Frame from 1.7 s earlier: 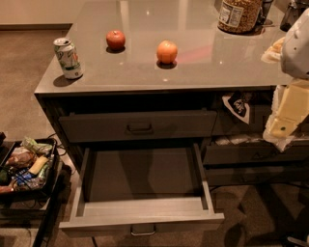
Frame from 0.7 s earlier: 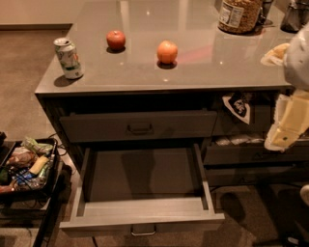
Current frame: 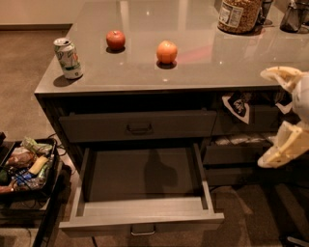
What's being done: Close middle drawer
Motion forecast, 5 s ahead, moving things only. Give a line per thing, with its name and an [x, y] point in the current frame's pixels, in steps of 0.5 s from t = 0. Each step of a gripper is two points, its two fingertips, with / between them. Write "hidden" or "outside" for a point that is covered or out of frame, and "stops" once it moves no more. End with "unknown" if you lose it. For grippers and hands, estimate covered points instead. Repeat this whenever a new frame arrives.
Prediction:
robot gripper: [262, 74]/[260, 164] [250, 84]/[250, 173] [244, 100]/[243, 189] [239, 120]/[237, 209] [229, 143]/[232, 226] [222, 159]/[227, 238] [219, 161]/[223, 237] [210, 169]/[212, 238] [205, 182]/[207, 245] [203, 196]/[202, 245] [202, 200]/[201, 245]

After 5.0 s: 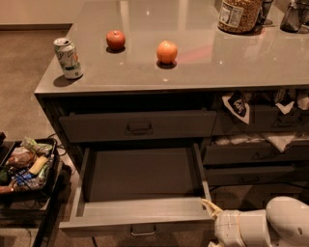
robot gripper: [202, 200]/[201, 245] [198, 210]/[197, 245] [191, 219]/[190, 245] [186, 234]/[186, 245] [184, 240]/[184, 245] [183, 242]/[183, 245] [181, 242]/[181, 245] [178, 238]/[178, 241] [177, 236]/[177, 239] [177, 235]/[177, 238] [176, 230]/[176, 233]

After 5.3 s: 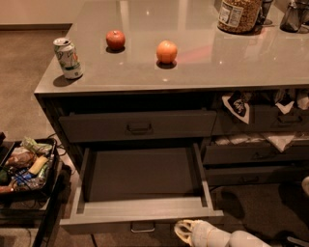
gray drawer with metal handle: [142, 189] [142, 184] [142, 180] [142, 177] [142, 176] [142, 173] [142, 169] [142, 166] [142, 163] [142, 161] [141, 158]
robot gripper: [175, 226]/[175, 229] [173, 217]/[173, 220] [173, 210]/[173, 213] [172, 202]/[171, 205] [171, 199]/[171, 202] [171, 193]/[170, 196] [169, 185]/[169, 188] [169, 180]/[168, 183] [168, 175]/[167, 178] [166, 170]/[166, 173] [164, 165]/[163, 168]

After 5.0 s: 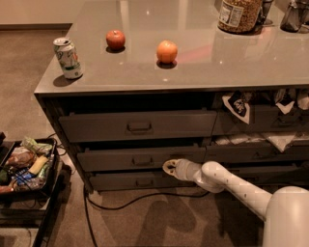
robot gripper: [164, 165]/[163, 168] [163, 165]/[163, 168] [163, 165]/[163, 168] [164, 168]/[164, 170] [166, 173]/[166, 176] [169, 181]/[169, 184] [174, 189]/[173, 192] [181, 199]/[179, 201] [187, 202]/[185, 205] stops

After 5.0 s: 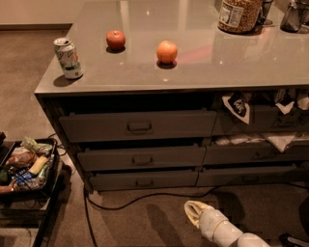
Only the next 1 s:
robot gripper: [187, 202]/[185, 205] [190, 197]/[184, 209] [198, 185]/[181, 227]

